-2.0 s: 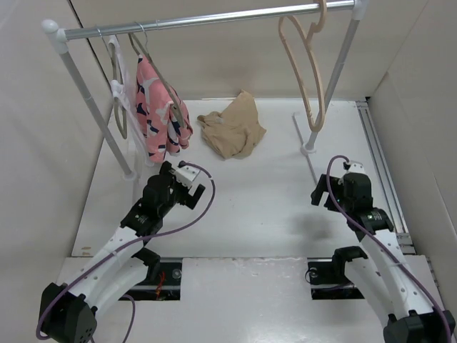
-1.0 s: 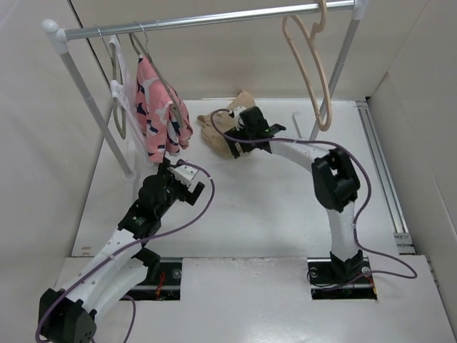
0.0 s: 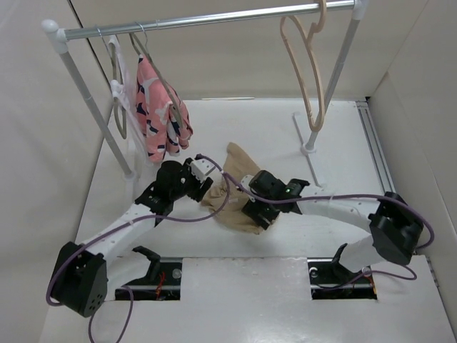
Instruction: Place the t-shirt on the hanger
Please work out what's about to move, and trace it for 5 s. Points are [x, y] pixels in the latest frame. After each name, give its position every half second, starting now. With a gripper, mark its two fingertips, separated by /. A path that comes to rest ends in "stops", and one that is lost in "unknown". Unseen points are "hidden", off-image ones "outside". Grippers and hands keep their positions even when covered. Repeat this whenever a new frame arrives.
beige plastic hanger: [306, 66] [308, 67] [309, 66] [308, 67] [306, 66] [309, 66] [307, 62] [307, 52] [305, 51] [271, 145] [278, 202]
robot's left gripper: [199, 174]/[209, 185] [208, 192]/[211, 206] [201, 194]/[203, 205] [203, 192]/[206, 206] [208, 199]/[208, 200] [215, 171]/[215, 172] [216, 172]/[216, 173] [216, 172]/[216, 173] [215, 171]/[215, 172] [212, 168]/[212, 169] [209, 164]/[209, 165]
robot's right gripper: [258, 224]/[269, 208] [258, 217]/[273, 198] [251, 207]/[265, 187] [252, 208]/[266, 188] [253, 202]/[267, 180] [250, 112]/[276, 85] [295, 53]/[329, 41] [311, 65]/[311, 65] [306, 64]/[307, 63] [286, 162]/[287, 161] [297, 218]/[297, 217]

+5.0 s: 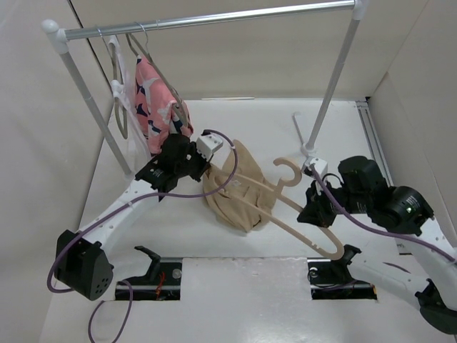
tan t-shirt: [239, 190] [238, 189] [235, 184] [233, 156] [240, 162] [241, 165] [241, 167] [241, 167] [237, 168] [231, 170] [229, 170]
beige plastic hanger: [278, 204] [272, 199] [265, 188] [256, 161] [260, 170] [263, 175] [264, 178] [263, 174] [254, 171] [249, 164] [252, 146]
robot's left gripper: [209, 164]/[209, 165] [211, 165]/[212, 166] [218, 154]/[219, 155] [230, 159]/[234, 167] [217, 130]/[226, 154] [227, 133]/[230, 156] [229, 149]/[229, 159] [232, 159]/[231, 162] [230, 162]/[230, 164] [230, 166]/[230, 168] [232, 152]/[233, 154]
robot's right gripper: [297, 218]/[297, 217] [286, 212]/[287, 211] [277, 202]/[278, 202] [263, 172]/[264, 171] [277, 185]/[277, 184] [274, 187]/[275, 186] [274, 184]/[274, 183] [274, 183]/[274, 182] [261, 174]/[262, 172] [255, 176]/[263, 163] [277, 146]/[302, 137]

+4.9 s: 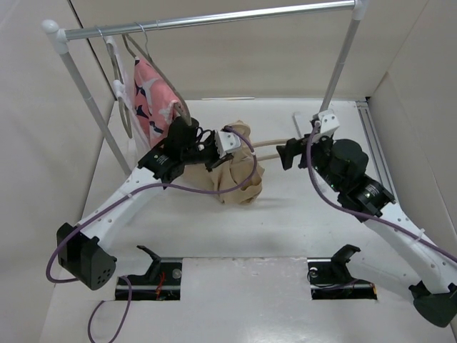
tan t-shirt: [230, 170] [228, 169] [228, 169] [238, 173] [238, 173] [242, 175] [241, 177] [235, 173] [240, 175] [241, 177] [258, 177]
beige plastic hanger: [253, 149] [248, 137] [250, 134] [246, 164] [241, 166] [243, 170] [244, 169] [242, 162] [245, 164] [246, 166] [266, 160]
robot's left gripper: [233, 153]/[233, 156] [232, 144]/[233, 146] [233, 143]/[234, 145] [222, 168]/[223, 171] [223, 168]/[223, 170] [228, 171]/[229, 174] [230, 170]/[231, 172] [229, 165]/[229, 167] [231, 168]/[231, 171] [231, 170]/[232, 172] [229, 157]/[229, 160]
robot's right gripper: [276, 146]/[302, 136] [270, 163]/[292, 163] [255, 175]/[256, 175] [301, 160]/[301, 160] [278, 150]/[278, 150] [272, 164]/[285, 150] [252, 186]/[255, 168] [247, 170]/[250, 162] [248, 168]/[248, 157] [252, 173]/[253, 169] [271, 163]/[272, 162]

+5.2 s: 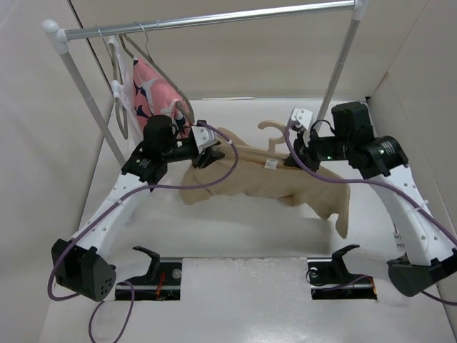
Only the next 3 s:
tan t-shirt: [266, 177] [292, 153] [297, 117] [294, 88] [291, 89] [299, 93] [304, 92]
beige plastic hanger: [275, 157] [300, 122] [317, 67] [316, 38] [314, 44] [316, 51] [316, 51]
robot's left gripper: [221, 144]/[225, 154] [215, 125]/[227, 153] [214, 126]/[226, 156] [210, 131]/[223, 160] [208, 132]/[222, 161] [206, 150]/[219, 175] [184, 171]/[205, 187]
robot's right gripper: [285, 161]/[285, 160] [308, 124]/[309, 123] [326, 69]/[327, 69] [319, 44]/[320, 43] [306, 49]/[328, 43] [363, 82]/[404, 78] [306, 186]/[330, 186]

